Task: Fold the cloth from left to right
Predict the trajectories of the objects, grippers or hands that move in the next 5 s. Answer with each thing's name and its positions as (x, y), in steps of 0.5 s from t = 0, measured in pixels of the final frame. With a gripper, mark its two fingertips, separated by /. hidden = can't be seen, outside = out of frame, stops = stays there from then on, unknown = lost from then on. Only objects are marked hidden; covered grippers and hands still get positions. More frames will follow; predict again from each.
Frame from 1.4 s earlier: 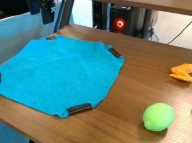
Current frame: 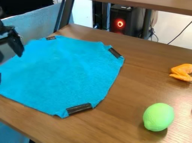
blue cloth with taped corners: (58, 73) (58, 73) (58, 73) (58, 73) (57, 74) (51, 76) (58, 73) (68, 70) (76, 67) (82, 66) (85, 65)
black robot gripper: (1, 62)/(20, 57) (0, 68)/(11, 62) (0, 74)/(5, 68) (0, 82)/(4, 76) (0, 79)/(1, 77) outside outside outside (87, 48)/(91, 46) (97, 52)/(105, 48) (103, 54)/(114, 50)

